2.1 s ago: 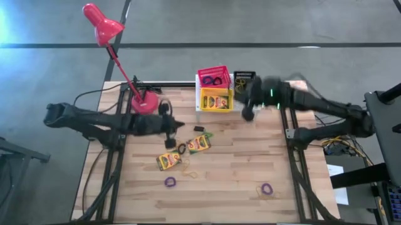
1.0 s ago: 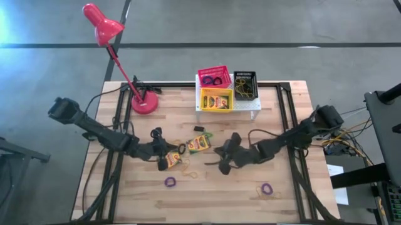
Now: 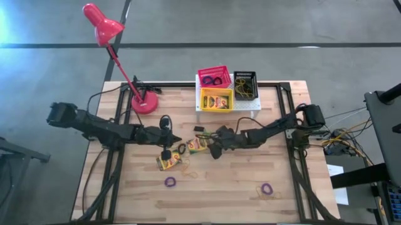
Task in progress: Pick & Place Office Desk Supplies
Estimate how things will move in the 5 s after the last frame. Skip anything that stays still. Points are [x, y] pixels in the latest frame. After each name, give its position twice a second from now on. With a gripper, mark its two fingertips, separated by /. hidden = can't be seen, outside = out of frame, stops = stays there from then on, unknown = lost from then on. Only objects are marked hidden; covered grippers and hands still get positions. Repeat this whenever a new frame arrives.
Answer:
yellow crayon box: [198, 144] [198, 144] [201, 144] [205, 145] [206, 146] [205, 146] [205, 144] [208, 136] [210, 131] [211, 125] [214, 111]
robot's left gripper: [182, 140]/[182, 140] [186, 151]/[186, 152] [192, 153]/[192, 153] [191, 146]/[190, 147] [205, 140]/[203, 150] [207, 145]/[206, 153] [206, 147]/[206, 149] [212, 136]/[212, 137] [211, 130]/[211, 131] [210, 129]/[210, 131] [197, 122]/[197, 131]
robot's right gripper: [207, 146]/[212, 141] [203, 147]/[207, 143] [202, 149]/[205, 146] [209, 149]/[209, 149] [209, 152]/[209, 151] [208, 152]/[208, 150] [215, 156]/[215, 151] [213, 147]/[215, 141] [210, 140]/[212, 132] [212, 136]/[212, 134] [225, 119]/[225, 118]

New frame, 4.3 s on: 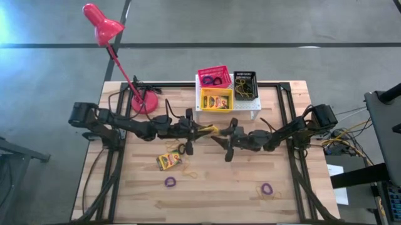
yellow crayon box: [209, 130] [213, 116] [217, 103] [217, 98] stops
robot's left gripper: [211, 129]/[211, 131] [202, 123]/[202, 132] [196, 123]/[196, 132] [195, 124]/[196, 131] [195, 124]/[196, 131] [195, 124]/[196, 131] [194, 120]/[195, 127] [191, 109]/[193, 113] [193, 109]/[195, 113] [187, 84]/[189, 86] [198, 79]/[198, 79]
robot's right gripper: [211, 136]/[212, 132] [216, 132]/[216, 131] [226, 102]/[227, 101] [224, 100]/[224, 99] [223, 101]/[223, 100] [220, 99]/[220, 96] [220, 95]/[220, 93] [223, 119]/[223, 118] [229, 108]/[230, 107] [258, 76]/[259, 75] [254, 78]/[255, 77]

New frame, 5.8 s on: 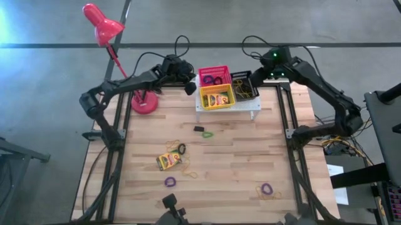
purple hair tie: [267, 189] [267, 189] [267, 189] hidden hidden hidden [239, 153] [226, 110] [216, 76] hidden [218, 77]
robot's left gripper: [195, 76]/[195, 76] [190, 96]/[190, 97] [189, 134]/[189, 134] [190, 132]/[190, 132] [190, 131]/[190, 131] [191, 129]/[191, 129] [189, 126]/[189, 127] [187, 121]/[187, 121] stops
robot's right gripper: [254, 73]/[255, 72] [240, 99]/[240, 99] [231, 145]/[231, 144] [260, 189]/[260, 184] [265, 189]/[264, 184] [264, 185]/[264, 184] [239, 150]/[239, 150] [223, 85]/[223, 85] [220, 72]/[220, 72] [219, 75]/[220, 73] [222, 83]/[223, 79]

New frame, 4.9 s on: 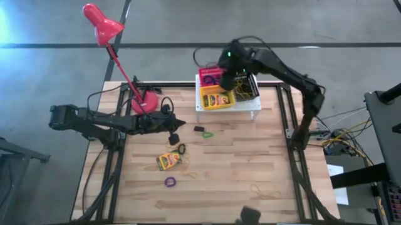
small black eraser: [199, 129] [199, 129] [199, 129] [199, 129] [197, 130] [199, 138] [202, 141] [204, 143] [207, 148] [223, 127] [238, 94]
robot's left gripper: [186, 122]/[186, 123] [186, 123]/[186, 123] [186, 128]/[187, 130] [192, 125]/[193, 132] [198, 126]/[199, 130] [199, 137]/[199, 138] [204, 142]/[204, 142] [204, 142]/[204, 142] [203, 140]/[203, 143] stops
robot's right gripper: [222, 75]/[224, 70] [223, 121]/[224, 119] [227, 148]/[228, 144] [224, 140]/[226, 136] [223, 141]/[224, 137] [221, 143]/[222, 140] [207, 149]/[207, 139] [205, 145]/[204, 137] [206, 147]/[206, 147] [223, 143]/[223, 143] [246, 85]/[246, 85]

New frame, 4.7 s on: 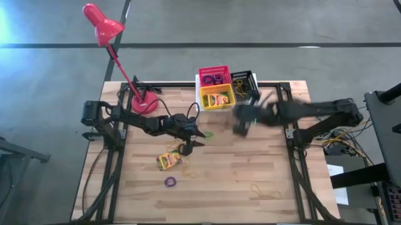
yellow crayon box: [169, 161] [169, 161] [169, 161] [169, 161] [169, 161] [169, 161] [173, 163] [178, 165] [183, 167] [191, 166] [200, 164]
small black eraser: [233, 111] [242, 84] hidden hidden [246, 88] stops
yellow rubber band: [189, 169] [189, 169] [189, 169] [189, 169] [189, 169] [189, 169] [190, 169] [192, 169] [194, 169] [201, 165] [208, 160]
robot's left gripper: [205, 138]/[204, 146] [205, 139]/[204, 146] [205, 139]/[204, 146] [204, 143]/[203, 150] [190, 141]/[189, 148] [155, 150]/[157, 155] [181, 166]/[181, 166] [172, 165]/[172, 165] [176, 169]/[176, 169] [203, 166]/[203, 166] [199, 162]/[199, 163]
robot's right gripper: [232, 111]/[232, 111] [247, 83]/[247, 83] [244, 87]/[244, 87] [244, 86]/[246, 82] [233, 102]/[235, 97] [217, 134]/[218, 128] [220, 141]/[220, 136] [222, 143]/[222, 140] [223, 144]/[223, 142] [225, 150]/[225, 148] [223, 171]/[222, 165]

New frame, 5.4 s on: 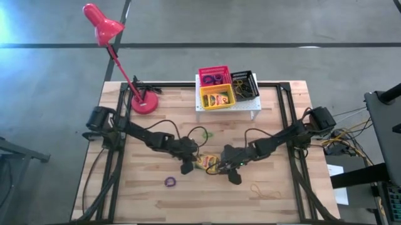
yellow crayon box: [207, 162] [206, 162] [207, 162] [207, 162] [208, 161] [208, 161] [208, 159] [211, 139] [219, 99] [217, 93] [214, 96]
robot's left gripper: [196, 160]/[196, 160] [196, 158]/[196, 158] [198, 159]/[198, 159] [197, 159]/[197, 159] [197, 159]/[197, 159] [197, 159]/[197, 159] [197, 155]/[197, 155] [192, 139]/[192, 139] [192, 135]/[192, 135] [189, 126]/[189, 126] [189, 123]/[189, 123]
robot's right gripper: [218, 174]/[218, 169] [222, 172]/[222, 167] [222, 171]/[222, 166] [221, 172]/[220, 166] [222, 170]/[216, 162] [213, 162]/[209, 155] [211, 164]/[210, 162] [217, 137]/[216, 135] [223, 89]/[223, 88] [226, 92]/[226, 91] [220, 94]/[221, 93]

